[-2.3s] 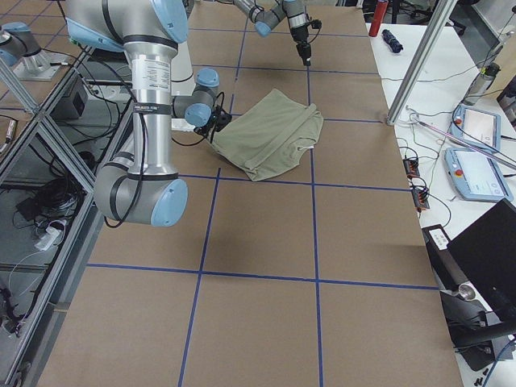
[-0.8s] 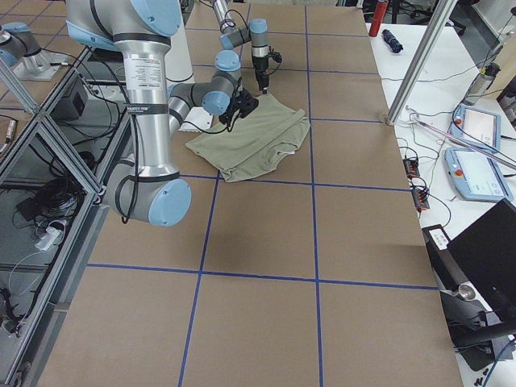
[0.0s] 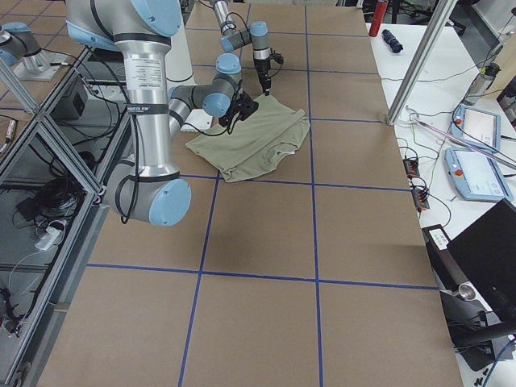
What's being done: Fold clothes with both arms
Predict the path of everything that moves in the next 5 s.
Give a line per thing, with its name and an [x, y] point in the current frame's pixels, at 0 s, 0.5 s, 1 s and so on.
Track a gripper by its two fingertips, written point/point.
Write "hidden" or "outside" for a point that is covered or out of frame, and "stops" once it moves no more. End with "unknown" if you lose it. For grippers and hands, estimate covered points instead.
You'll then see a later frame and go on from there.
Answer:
olive green shirt: [252, 138] [269, 131] [285, 124] [295, 121] stops
robot's left gripper: [266, 94]/[268, 96] [285, 86]/[285, 86] [323, 85]/[323, 85] [350, 93]/[350, 93] [345, 91]/[348, 93] [326, 84]/[329, 85] [323, 83]/[326, 85] stops
robot's right gripper: [244, 116]/[229, 128] [246, 116]/[232, 128] [250, 113]/[235, 125] [253, 114]/[238, 126] [259, 112]/[245, 124] [256, 109]/[248, 124] [251, 110]/[253, 122] [247, 113]/[252, 121] [247, 115]/[251, 122] [249, 119]/[250, 119] [254, 118]/[254, 118]

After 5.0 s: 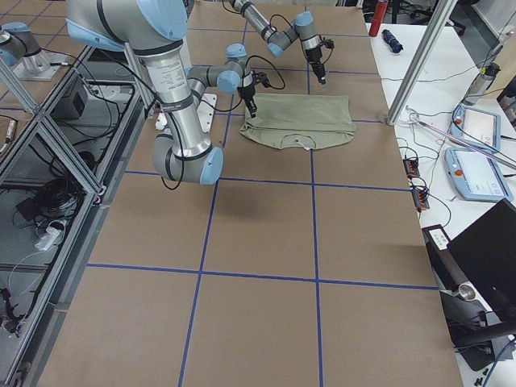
robot's left gripper: [321, 83]/[324, 85] [320, 84]/[323, 86] [320, 84]/[323, 86] [320, 84]/[323, 86] [319, 83]/[322, 84] [314, 77]/[316, 77] [311, 74]/[314, 75] [310, 74]/[313, 74] [310, 73]/[313, 73] [309, 71]/[311, 71] [305, 69]/[308, 69]
robot's right gripper: [254, 117]/[254, 117] [251, 128]/[251, 128] [246, 133]/[247, 133] [245, 136]/[245, 137] [251, 126]/[254, 135] [278, 120]/[282, 130] [295, 125]/[300, 134] [303, 132]/[309, 141] [315, 140]/[324, 150] [320, 127]/[326, 138] [327, 120]/[333, 129]

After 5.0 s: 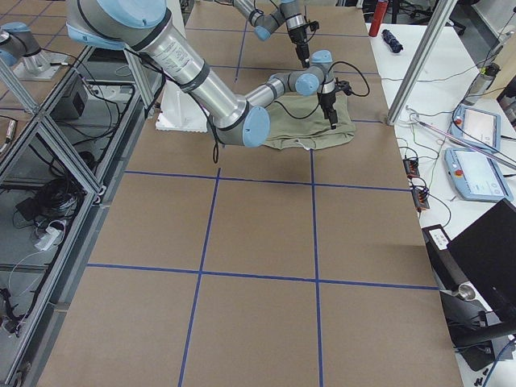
robot's right gripper: [327, 120]/[333, 129] [326, 128]/[333, 136] [339, 145]/[348, 153] [337, 131]/[344, 141] [295, 118]/[293, 132] [268, 118]/[259, 131] [257, 128]/[245, 137] [254, 130]/[244, 138] [252, 133]/[244, 139] [249, 135]/[249, 135] [248, 130]/[248, 131]

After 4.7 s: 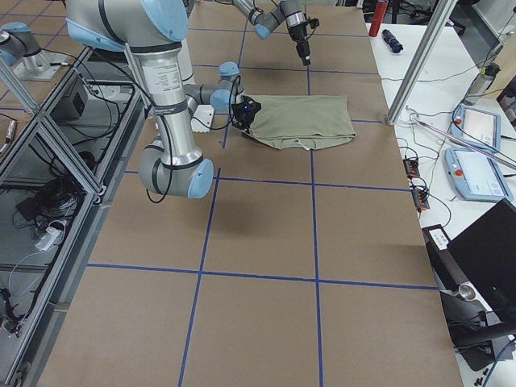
robot's left gripper: [306, 67]/[309, 66] [305, 66]/[308, 65] [278, 73]/[282, 73] [255, 88]/[260, 89] [246, 93]/[250, 95] [244, 95]/[249, 97] [246, 96]/[251, 98] [246, 97]/[250, 99] [248, 98]/[248, 98] [241, 90]/[242, 90] [236, 74]/[236, 74]
robot's right gripper: [249, 133]/[249, 133] [248, 130]/[247, 130] [248, 130]/[247, 130] [248, 129]/[247, 129] [247, 128]/[247, 129] [247, 128]/[247, 129] [247, 128]/[247, 129] [247, 128]/[247, 129] [247, 128]/[247, 129] [241, 123]/[240, 123] [241, 108]/[240, 109]

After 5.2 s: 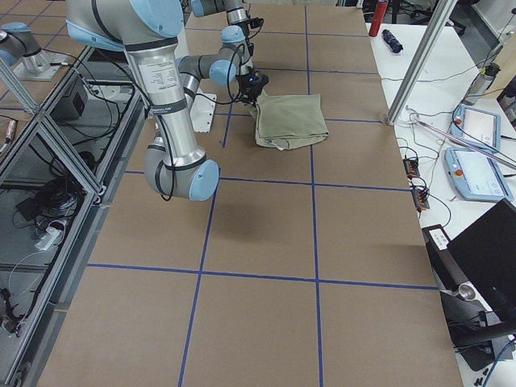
olive green shirt: [289, 119] [292, 120] [295, 120] [298, 120] stops
robot's left gripper: [250, 69]/[250, 69] [275, 71]/[275, 71] [300, 78]/[300, 78] [317, 86]/[318, 86] [329, 83]/[333, 84] [332, 72]/[336, 74] [322, 54]/[324, 56] [318, 50]/[319, 52] stops
robot's right gripper: [256, 106]/[255, 107] [285, 110]/[284, 111] [303, 118]/[302, 119] [314, 125]/[313, 126] [335, 128]/[331, 137] [347, 133]/[342, 149] [347, 140]/[341, 156] [317, 128]/[316, 130] [306, 121]/[306, 121] [321, 130]/[321, 130] [341, 138]/[341, 138]

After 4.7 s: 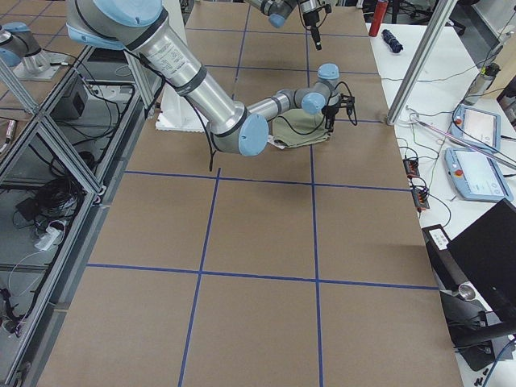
robot's left gripper: [318, 50]/[320, 51] [318, 49]/[320, 51] [319, 39]/[317, 43] [315, 15]/[311, 20] outside/[309, 0] outside outside outside outside outside outside
robot's right gripper: [331, 132]/[331, 132] [342, 144]/[342, 144] [335, 171]/[335, 171] [318, 203]/[318, 203] [300, 229]/[300, 230] [289, 224]/[288, 242] [285, 220]/[283, 246] stops

